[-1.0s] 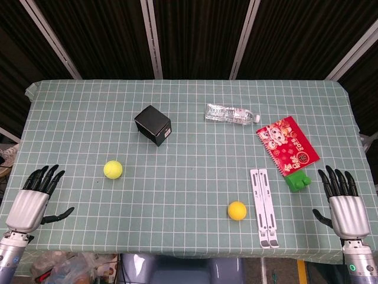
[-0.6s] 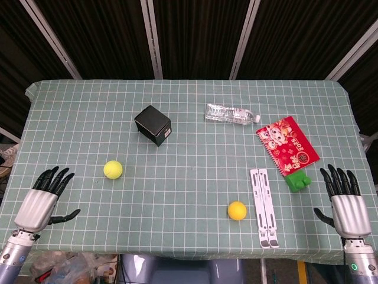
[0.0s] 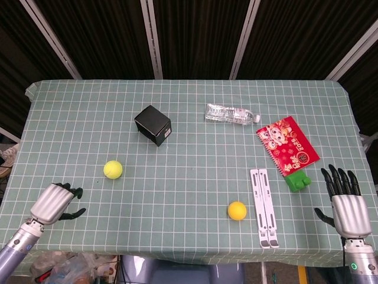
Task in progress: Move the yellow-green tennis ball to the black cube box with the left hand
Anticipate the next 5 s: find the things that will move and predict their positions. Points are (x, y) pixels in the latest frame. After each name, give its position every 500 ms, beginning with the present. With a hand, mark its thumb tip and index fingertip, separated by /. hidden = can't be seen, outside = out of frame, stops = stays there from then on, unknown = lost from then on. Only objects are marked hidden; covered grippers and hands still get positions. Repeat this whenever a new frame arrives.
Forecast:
yellow-green tennis ball: (113, 170) (113, 170) (113, 170) (114, 168) (119, 162) (121, 161) (126, 156) (134, 152) (138, 149) (140, 146) (143, 141)
left robot hand: (85, 209)/(79, 198) (102, 208)/(99, 197) (107, 203)/(104, 192) (112, 197)/(108, 188) (115, 192)/(112, 184) (117, 190)/(115, 182) (122, 187)/(120, 179) (120, 181)/(117, 174) (131, 179)/(129, 172) (134, 173)/(131, 167) (137, 166)/(135, 160)
right robot hand: (315, 209)/(322, 169) (319, 207)/(327, 168) (325, 206)/(336, 165) (329, 205)/(341, 164) (332, 203)/(346, 162) (336, 201)/(352, 161) (339, 200)/(355, 160) (342, 199)/(361, 159) (340, 199)/(357, 160) (344, 200)/(363, 160) (343, 200)/(362, 160)

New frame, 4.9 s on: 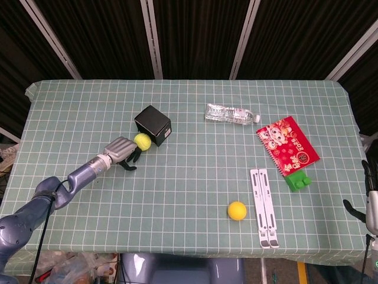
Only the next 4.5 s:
yellow-green tennis ball: (142, 142) (145, 137) (148, 133) (150, 130) (151, 129) (150, 129) (150, 129) hidden hidden hidden
left robot hand: (136, 168)/(134, 162) (138, 161)/(136, 155) (140, 157)/(138, 150) (140, 153)/(139, 146) (139, 151)/(140, 143) (136, 151)/(138, 144) (137, 151)/(142, 140) (138, 151)/(149, 133) (138, 155)/(151, 133) (129, 175)/(141, 149)
right robot hand: (344, 200)/(363, 160) (342, 200)/(362, 161) (341, 201)/(360, 161) (339, 202)/(357, 161) (337, 202)/(355, 162) (337, 203)/(354, 163) (338, 204)/(355, 163) (338, 204)/(356, 164) (337, 205)/(354, 164) (338, 209)/(356, 168)

